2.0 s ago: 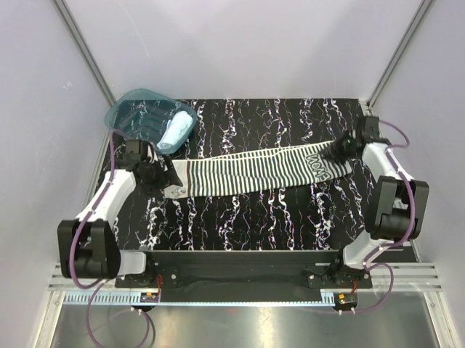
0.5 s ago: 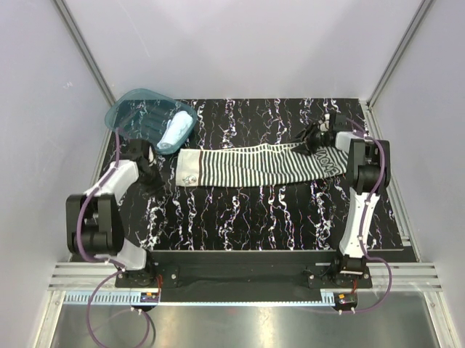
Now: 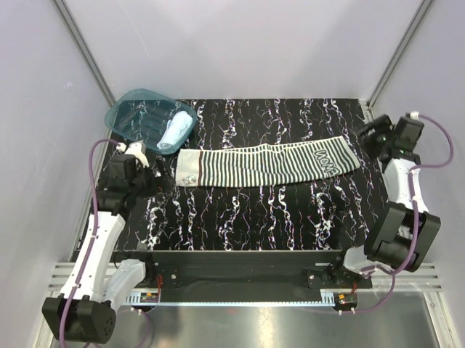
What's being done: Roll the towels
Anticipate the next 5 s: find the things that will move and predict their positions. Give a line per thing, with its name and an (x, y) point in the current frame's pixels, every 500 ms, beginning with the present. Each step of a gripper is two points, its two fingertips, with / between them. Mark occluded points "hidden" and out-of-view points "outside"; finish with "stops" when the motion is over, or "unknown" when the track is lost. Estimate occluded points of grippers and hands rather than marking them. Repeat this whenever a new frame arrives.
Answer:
green and white striped towel: (267, 164) (267, 164) (267, 164) (267, 164) (247, 161) (235, 157) (223, 162) (218, 166) (217, 167) (218, 167) (226, 175)
robot's left gripper: (150, 186)/(174, 180) (157, 187)/(181, 183) (159, 188)/(183, 185) (159, 188)/(183, 185) (159, 188)/(183, 185) (158, 188)/(181, 184) (156, 188)/(180, 184) (154, 189)/(178, 184) (151, 190)/(175, 185) (172, 187)/(195, 182) (192, 181)/(215, 180)
robot's right gripper: (351, 130)/(359, 144) (352, 167)/(357, 179) (354, 162)/(358, 172) (354, 164)/(354, 164) (283, 113)/(283, 113) (225, 123)/(225, 123) (194, 134)/(194, 134) (175, 173)/(182, 175) (182, 154)/(197, 158) (252, 164)/(253, 165) (264, 193)/(264, 193)

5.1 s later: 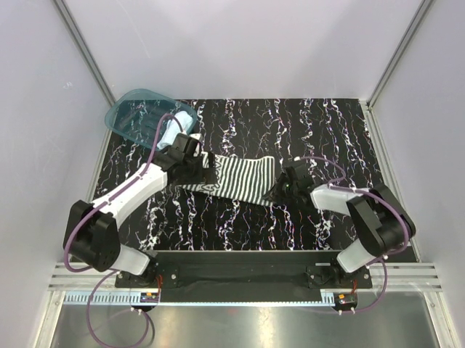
green and white striped towel: (227, 177) (231, 187) (232, 187) (231, 187) (229, 186) (231, 186) (235, 186) stops
robot's left gripper: (193, 182)/(216, 181) (192, 179)/(217, 181) (199, 188)/(224, 193) (211, 195)/(235, 203) (209, 191)/(234, 199) (207, 195)/(232, 202) (229, 212)/(252, 226) (249, 224)/(269, 240) (254, 225)/(269, 237) (263, 225)/(263, 225) (259, 214)/(259, 214)
robot's right gripper: (264, 197)/(264, 197) (253, 183)/(267, 190) (273, 189)/(276, 190) (284, 193)/(284, 194) (270, 174)/(270, 174) (269, 190)/(269, 190) (278, 184)/(290, 193) (297, 170)/(312, 179) (297, 175)/(312, 184) (296, 177)/(309, 185) (286, 180)/(292, 183)

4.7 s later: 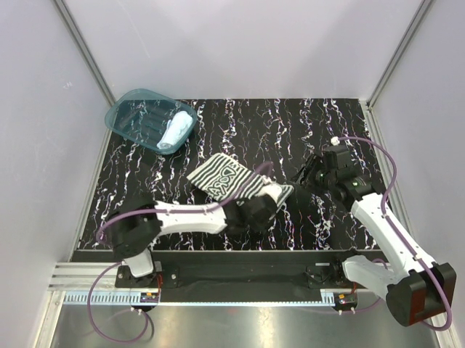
green and white striped towel: (238, 186) (236, 185) (233, 184) (230, 185) (226, 187) (221, 187) (218, 186) (218, 186) (218, 187) (224, 195) (229, 201)
robot's left gripper: (264, 220)/(264, 220) (254, 216)/(254, 216) (247, 209)/(247, 209) (240, 210)/(240, 210) (230, 221)/(234, 217) (215, 214)/(234, 217) (231, 206)/(246, 220) (232, 211)/(245, 224) (236, 215)/(237, 216) (245, 223)/(246, 224) (245, 223)/(246, 222)
robot's right gripper: (292, 180)/(301, 185) (279, 183)/(279, 183) (264, 182)/(264, 182) (256, 190)/(256, 190) (253, 188)/(253, 188) (249, 188)/(249, 189) (248, 189)/(248, 189) (248, 189)/(248, 189) (248, 189)/(248, 189) (263, 164)/(274, 169) (270, 188)/(281, 194)

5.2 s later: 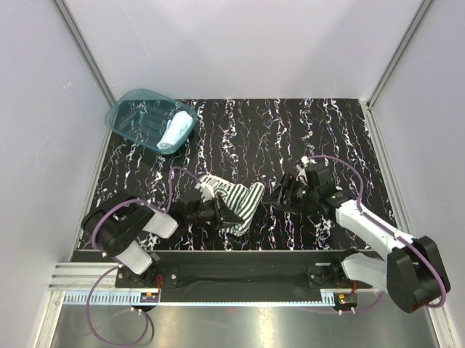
robot's left gripper: (244, 222)/(244, 221) (241, 221)/(242, 221) (239, 224)/(241, 221) (223, 201)/(237, 200) (235, 209)/(254, 218) (244, 218)/(265, 233) (245, 228)/(253, 234) (245, 227)/(249, 229) (231, 228)/(234, 229) (235, 225)/(238, 225) (235, 227)/(242, 227)
robot's right gripper: (265, 201)/(275, 207) (245, 205)/(255, 211) (244, 208)/(245, 209) (254, 203)/(255, 204) (257, 206)/(257, 206) (257, 208)/(258, 208) (249, 203)/(261, 204) (261, 181)/(277, 185) (254, 196)/(267, 203) (235, 202)/(245, 208) (233, 209)/(234, 210)

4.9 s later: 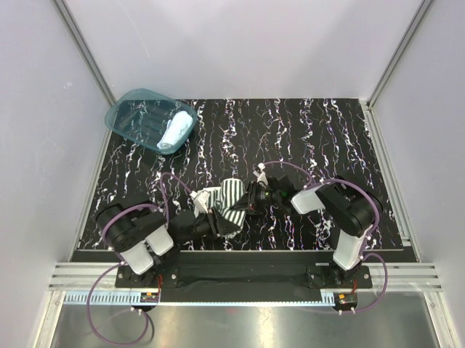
green and white striped towel: (226, 206) (243, 200) (256, 203) (258, 205) (257, 206) (255, 208) (250, 204) (243, 204) (241, 204) (239, 204) (240, 200)
robot's left gripper: (236, 227)/(241, 227) (231, 214)/(248, 221) (234, 209)/(254, 223) (255, 213)/(274, 232) (267, 221)/(272, 225) (259, 225)/(260, 226) (248, 222)/(249, 223) (238, 222)/(238, 222) (237, 222)/(237, 222) (237, 222)/(238, 222) (233, 226)/(240, 219)
robot's right gripper: (232, 209)/(234, 211) (252, 204)/(255, 205) (269, 207)/(272, 207) (268, 207)/(271, 208) (269, 208)/(272, 208) (260, 207)/(282, 209) (271, 172)/(293, 179) (259, 196)/(275, 204) (246, 204)/(258, 211) (240, 203)/(245, 206) (240, 199)/(244, 201)

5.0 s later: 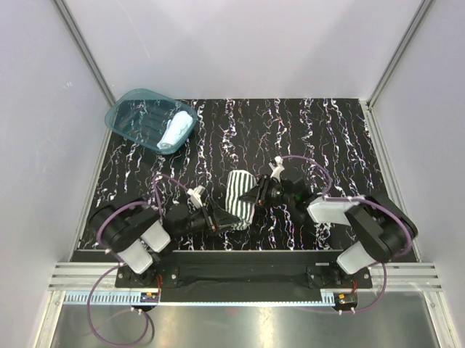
green and white striped towel: (240, 199) (251, 167) (253, 165) (249, 155) (247, 153) (227, 137) (193, 111) (180, 115) (169, 119) (160, 123) (163, 123)
rolled light blue towel: (176, 130) (176, 130) (176, 130) (176, 130) (176, 130) (176, 130) (176, 130) (177, 130) (179, 130) (181, 130) (185, 129)
robot's left gripper: (233, 225)/(240, 219) (232, 178)/(246, 179) (223, 167)/(237, 169) (233, 157)/(240, 159) (239, 154)/(238, 155) (235, 155)/(236, 155) (187, 118)/(188, 117) (147, 95)/(149, 94) (149, 129)/(151, 128) (155, 129)/(158, 127) (153, 132)/(163, 124)
robot's right gripper: (241, 198)/(245, 199) (251, 168)/(256, 168) (254, 165)/(259, 166) (249, 155)/(253, 156) (245, 151)/(247, 152) (245, 154)/(257, 155) (258, 155)/(275, 156) (256, 168)/(272, 169) (251, 173)/(266, 173) stops

